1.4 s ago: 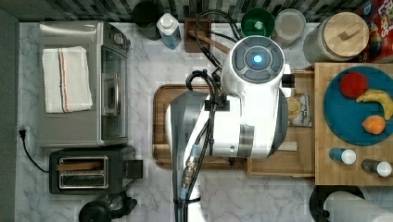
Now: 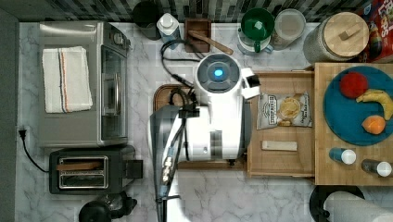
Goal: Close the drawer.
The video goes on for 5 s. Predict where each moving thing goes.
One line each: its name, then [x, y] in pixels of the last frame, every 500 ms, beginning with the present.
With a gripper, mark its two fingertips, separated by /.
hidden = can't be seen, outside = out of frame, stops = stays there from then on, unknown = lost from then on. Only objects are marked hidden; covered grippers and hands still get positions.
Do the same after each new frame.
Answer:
wooden drawer with black handle: [282, 123] [282, 123] [282, 123] [282, 123] [282, 123] [283, 123] [284, 123] [296, 123] [319, 123] [345, 123] [346, 123]
small bag of chips: [284, 110] [284, 110] [284, 110] [284, 110] [284, 110] [285, 110] [286, 110] [298, 110] [320, 111] hidden hidden
pale rectangular bar: [279, 146] [279, 146] [279, 146] [279, 146] [279, 146] [280, 146] [281, 146] [294, 146] [316, 147] hidden hidden
gripper: [230, 113]/[204, 100] [206, 112]/[191, 110] [196, 97]/[191, 97] [206, 101]/[202, 102] [224, 118]/[218, 118] [230, 118]/[225, 119] [231, 108]/[226, 109] [242, 109]/[237, 110] [266, 111]/[261, 113] [296, 109]/[291, 110] [297, 108]/[293, 109]

